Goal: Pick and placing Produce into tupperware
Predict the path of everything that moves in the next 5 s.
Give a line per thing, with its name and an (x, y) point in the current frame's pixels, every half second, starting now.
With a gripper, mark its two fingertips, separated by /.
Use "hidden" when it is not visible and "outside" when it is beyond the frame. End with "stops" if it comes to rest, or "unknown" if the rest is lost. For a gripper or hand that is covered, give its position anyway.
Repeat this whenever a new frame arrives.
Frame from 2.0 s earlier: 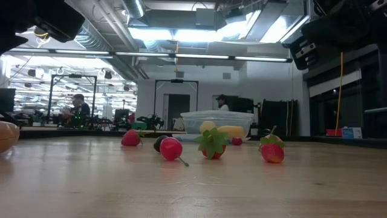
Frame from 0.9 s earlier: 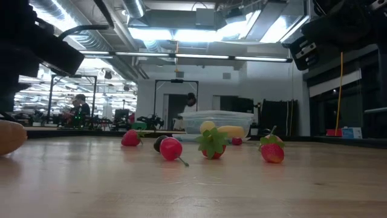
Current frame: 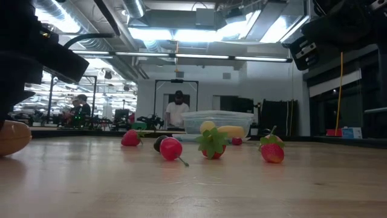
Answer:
tan toy potato: (7, 138) (9, 138) (56, 99) (111, 50) (167, 0) (180, 2) (200, 25) (204, 47) (207, 67) (208, 87) (215, 97)
robot's left gripper: outside outside (54, 111)/(55, 112) (123, 35)/(124, 22) (179, 9)/outside (194, 11)/outside (210, 38)/(211, 25) (211, 62)/(215, 54) (215, 76)/(221, 73) (208, 92)/(213, 92) (214, 99)/(218, 100)
robot's right gripper: (305, 35)/(304, 36) (305, 35)/(304, 36) (305, 38)/(305, 38) (306, 39)/(305, 39) (306, 39)/(305, 39) (306, 39)/(305, 39) (306, 39)/(305, 40) (294, 46)/(293, 46) (283, 52)/(282, 52) (267, 56)/(267, 57) (263, 51)/(263, 51)

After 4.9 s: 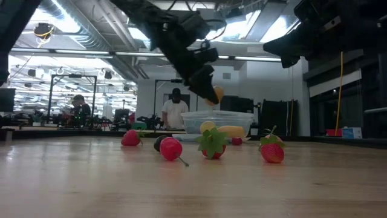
tan toy potato: (214, 96) (219, 101) (216, 101) (216, 105) (218, 109) (221, 113) (220, 116) (219, 118) (219, 121) stops
robot's left gripper: (213, 101)/(216, 102) (217, 106)/(219, 107) (215, 106)/(217, 106) (216, 115)/(217, 115) (216, 113)/(218, 113) (221, 118)/(223, 118) (216, 121)/(218, 121) (216, 122)/(217, 122) (213, 120)/(216, 123) (227, 85)/(228, 75) (238, 64)/(233, 46)
robot's right gripper: (263, 52)/(263, 52) (263, 49)/(262, 50) (262, 49)/(262, 49) (262, 48)/(262, 48) (262, 49)/(262, 49) (261, 47)/(261, 47) (262, 47)/(261, 47) (262, 47)/(261, 47) (262, 47)/(261, 47) (263, 45)/(263, 45) (269, 43)/(269, 43)

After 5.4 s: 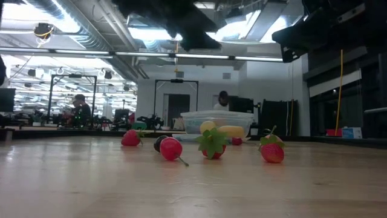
pink toy peach: (272, 145) (272, 145) (272, 145) (272, 145) (272, 145) (272, 145) (258, 144) (260, 145) (263, 146) stops
robot's left gripper: (220, 47)/(217, 31) (194, 45)/(193, 32) (184, 53)/(180, 42) (184, 53)/(180, 43) (184, 54)/(180, 41) (182, 61)/(178, 50) (181, 65)/(177, 54) stops
robot's right gripper: (273, 41)/(273, 41) (269, 50)/(269, 50) (275, 70)/(274, 70) (273, 76)/(269, 78) (280, 85)/(273, 90) (279, 120)/(272, 121) (277, 147)/(270, 145) (270, 140)/(262, 141) (271, 136)/(262, 140) (265, 131)/(257, 135) (267, 131)/(258, 136)

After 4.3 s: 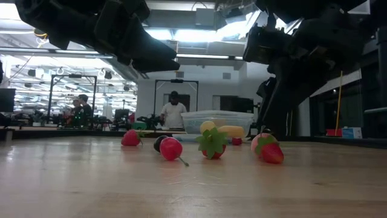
pink toy peach: (264, 146) (265, 146) (268, 147) (280, 147) (292, 147) (299, 148) (297, 148) (296, 148) (296, 148) (299, 147) (304, 147)
red toy strawberry with green leaves: (270, 151) (271, 151) (270, 152) (267, 153) (263, 153) stops
robot's right gripper: (265, 131)/(257, 136) (264, 129)/(256, 135) (266, 149)/(257, 152) (268, 153)/(259, 155) (282, 161)/(271, 162) (280, 154)/(269, 155) (292, 155)/(276, 156) (300, 160)/(283, 160) (301, 169)/(284, 167) (311, 172)/(297, 172) (314, 174)/(307, 174)

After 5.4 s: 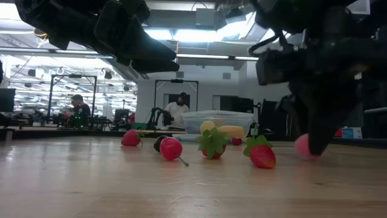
pink toy peach: (309, 146) (300, 109) (296, 78) (302, 62) (302, 61) (286, 73) (266, 80) (247, 79) (231, 85) (220, 99) (222, 107)
robot's right gripper: (312, 162)/(305, 163) (288, 101)/(284, 102) (285, 77)/(281, 81) (298, 65)/(292, 70) (296, 65)/(291, 70) (278, 77)/(276, 81) (254, 85)/(256, 86) (240, 87)/(241, 88) (224, 93)/(225, 94) (215, 104)/(215, 106) (214, 118)/(214, 120)

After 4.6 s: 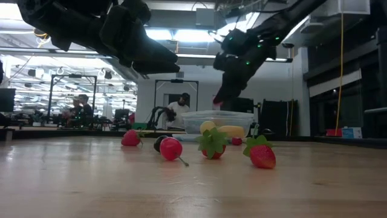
pink toy peach: (219, 101) (222, 108) (226, 115) (227, 118) (227, 118) (232, 121) stops
robot's left gripper: (180, 70)/(177, 60) (180, 70)/(177, 61) (180, 72)/(178, 63) (180, 72)/(179, 63) (180, 72)/(179, 63) (179, 72)/(178, 64) (179, 72)/(178, 64) (179, 73)/(178, 65) (158, 88)/(156, 83) (137, 96)/(136, 91) (129, 128)/(127, 129)
robot's right gripper: (214, 106)/(214, 107) (213, 119)/(213, 121) (219, 122)/(219, 124) (219, 118)/(219, 122) (211, 107)/(212, 112) (214, 109)/(215, 115) (211, 88)/(211, 95) (235, 52)/(231, 60) (261, 41)/(253, 50) (261, 52)/(254, 62) (259, 54)/(253, 63)

